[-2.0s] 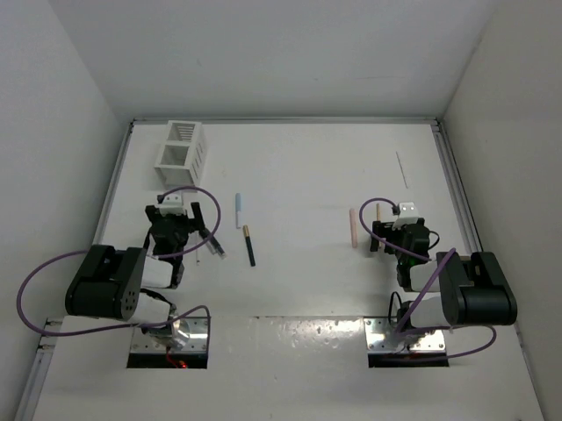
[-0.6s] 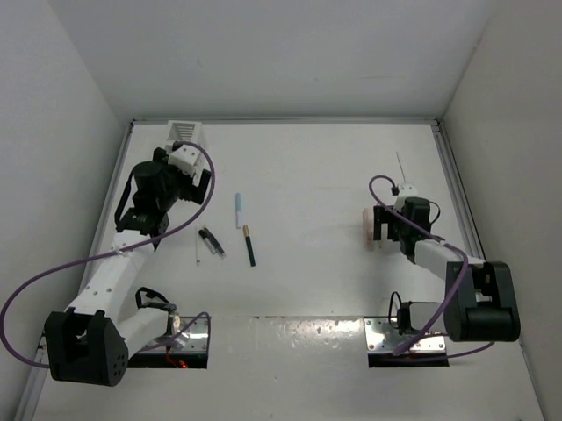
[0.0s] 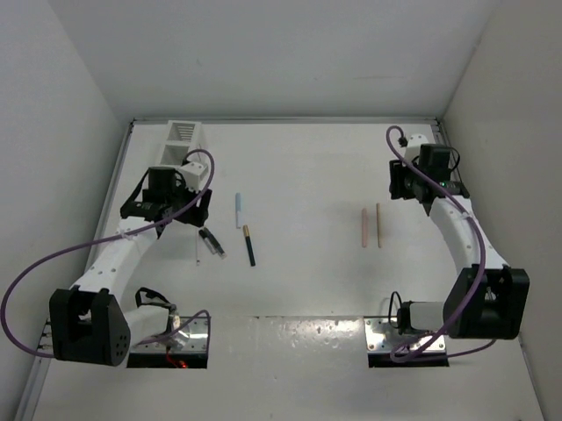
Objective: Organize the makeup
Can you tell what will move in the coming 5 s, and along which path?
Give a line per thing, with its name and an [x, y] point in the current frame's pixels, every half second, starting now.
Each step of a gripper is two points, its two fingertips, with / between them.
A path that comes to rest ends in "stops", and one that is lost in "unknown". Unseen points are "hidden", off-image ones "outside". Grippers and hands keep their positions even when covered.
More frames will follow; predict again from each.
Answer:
robot's left gripper: [187, 205]/[207, 213] [191, 225]/[199, 227] [191, 226]/[199, 227] [190, 251]/[199, 250] [194, 245]/[202, 244] [196, 245]/[196, 245] [189, 203]/[189, 203] [169, 117]/[169, 117] [172, 139]/[172, 139] [159, 143]/[179, 147] [236, 152]/[252, 161]
robot's right gripper: [392, 188]/[406, 186] [387, 193]/[395, 193] [386, 201]/[395, 201] [388, 205]/[398, 205] [390, 212]/[400, 211] [391, 212]/[402, 210] [386, 209]/[396, 208] [380, 200]/[389, 199] [377, 192]/[387, 191] [372, 194]/[389, 192] [370, 204]/[387, 202]

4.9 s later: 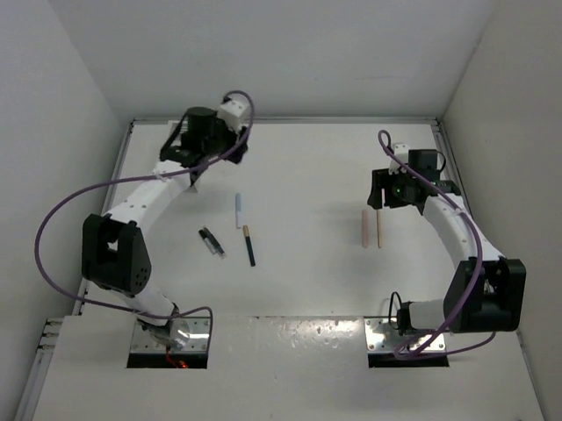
light blue makeup tube: [238, 210] [238, 210] [226, 190] [191, 131] [166, 105] [178, 122] [187, 138] stops
dark makeup pen with gold cap: [249, 246] [249, 246] [248, 246] [248, 246] [248, 246] [248, 246] [248, 246] [248, 246] [248, 246] [247, 244] [245, 232]
robot's left gripper: [228, 137]/[244, 146] [231, 195]/[249, 201] [236, 199]/[238, 199] [235, 126]/[236, 126] [160, 88]/[161, 88] [180, 106]/[181, 106] [177, 110]/[191, 114] [242, 176]/[251, 183] [238, 233]/[249, 236] [244, 232]/[250, 233] [251, 219]/[253, 219]
robot's right gripper: [370, 201]/[387, 199] [369, 213]/[386, 212] [372, 215]/[389, 213] [371, 212]/[388, 209] [362, 206]/[378, 204] [356, 203]/[373, 200] [356, 201]/[373, 198] [355, 212]/[375, 208] [357, 230]/[378, 227] [364, 237]/[386, 235] [366, 237]/[387, 234]

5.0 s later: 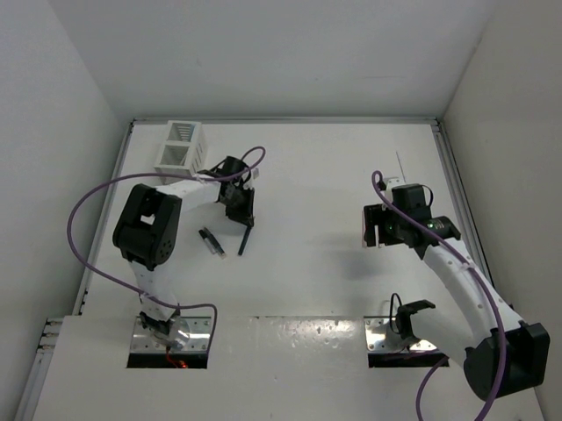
dark makeup pen with gold cap: [246, 235] [223, 129] [199, 126] [183, 128] [178, 136] stops
thin silver makeup brush: [402, 169] [402, 169] [402, 169] [402, 169] [402, 169] [402, 169] [402, 169] [402, 169] [346, 150] [278, 163] [264, 171]
robot's left gripper: [250, 222]/[252, 222] [207, 98]/[209, 99] [173, 94]/[176, 94] [186, 121]/[189, 121] [171, 122]/[183, 124] [163, 101]/[177, 104] [163, 99]/[178, 102] [168, 102]/[180, 105] [232, 121]/[240, 139] [259, 143]/[254, 161] [263, 159]/[258, 168]
robot's right gripper: [366, 237]/[388, 234] [340, 225]/[358, 220] [315, 190]/[330, 184] [321, 196]/[337, 190] [379, 160]/[397, 159] [400, 179]/[416, 180] [397, 183]/[410, 183] [403, 184]/[403, 184] [373, 161]/[373, 161] [286, 181]/[286, 181] [273, 192]/[273, 192]

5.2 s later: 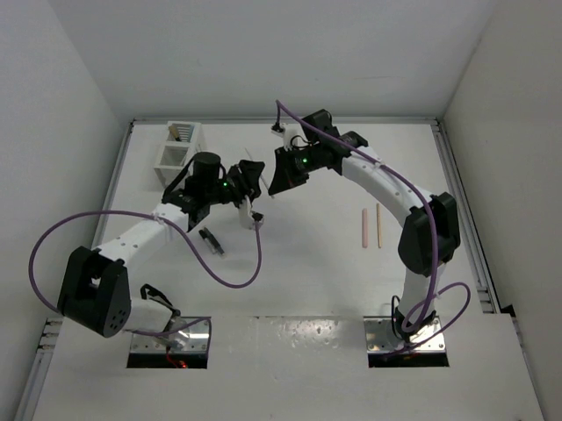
thin silver makeup brush: [260, 174] [256, 175] hidden hidden hidden hidden [184, 160] stops
slim beige makeup pencil: [378, 225] [378, 225] [378, 225] [378, 225] [378, 225] [378, 225] [378, 225] [379, 225] [384, 218] [298, 189] [247, 181]
robot's left gripper: [264, 164]/[259, 171] [259, 165]/[259, 166] [190, 131]/[191, 132] [174, 124]/[175, 124] [181, 144]/[186, 147] [174, 141]/[183, 147] [132, 90]/[152, 102] [137, 116]/[155, 124] [163, 123]/[176, 132] [224, 159]/[226, 183] [244, 166]/[236, 182]
robot's right gripper: [271, 192]/[271, 192] [263, 190]/[277, 187] [338, 163]/[365, 167] [342, 175]/[371, 175] [343, 176]/[373, 175] [348, 188]/[377, 181] [368, 217]/[383, 216] [378, 235]/[385, 235] [386, 226]/[386, 226] [292, 167]/[292, 167] [254, 194]/[254, 194]

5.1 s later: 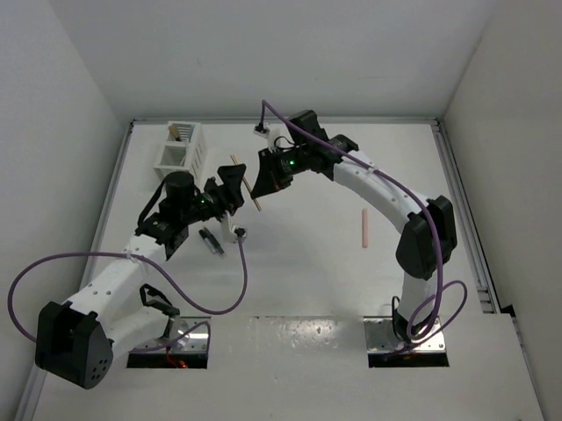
slim beige makeup pencil: [246, 182] [244, 188] [227, 182] [168, 130] [174, 138] [183, 156] [184, 155] [184, 155] [184, 155] hidden [184, 155]
pink makeup tube: [364, 228] [364, 228] [364, 228] [364, 228] [364, 228] [364, 228] [364, 228] [364, 228] [324, 200] [260, 164] [249, 172]
robot's left gripper: [245, 166]/[236, 181] [245, 176]/[245, 177] [225, 175]/[226, 176] [169, 133]/[170, 133] [174, 137]/[176, 138] [171, 142]/[179, 147] [147, 101]/[158, 109] [159, 117]/[169, 126] [195, 130]/[203, 146] [225, 167]/[223, 192] [239, 166]/[232, 181]
robot's right gripper: [253, 195]/[253, 195] [253, 198]/[254, 197] [300, 158]/[322, 163] [338, 160]/[365, 161] [338, 162]/[365, 163] [343, 169]/[373, 165] [353, 211]/[371, 210] [362, 242]/[368, 242] [334, 217]/[334, 217] [262, 184]/[263, 183] [255, 189]/[255, 189]

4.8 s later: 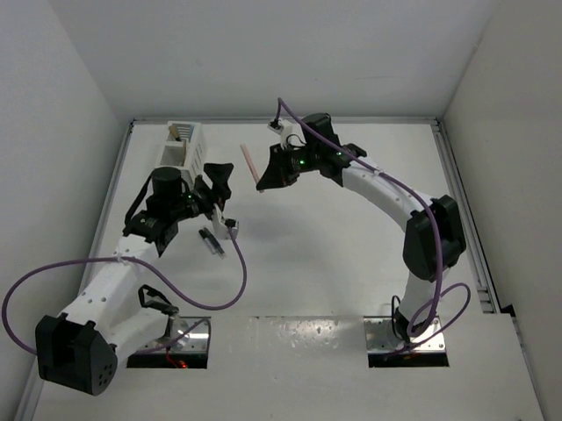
pink makeup tube: [252, 168] [245, 175] [241, 179] hidden [185, 116] [184, 118] hidden hidden [178, 135] stops
robot's left gripper: [232, 165]/[228, 185] [247, 167]/[239, 179] [246, 177]/[245, 178] [220, 148]/[220, 151] [186, 109]/[188, 111] [186, 115]/[189, 117] [176, 108]/[185, 116] [218, 167]/[216, 180] [231, 243]/[225, 252] [230, 245]/[223, 254] [228, 251]/[221, 259]
robot's right gripper: [258, 186]/[259, 186] [253, 194]/[254, 193] [249, 197]/[249, 197] [320, 151]/[336, 164] [327, 146]/[348, 155] [323, 142]/[344, 149] [316, 144]/[339, 147] [319, 179]/[344, 175] [323, 208]/[346, 201] stops

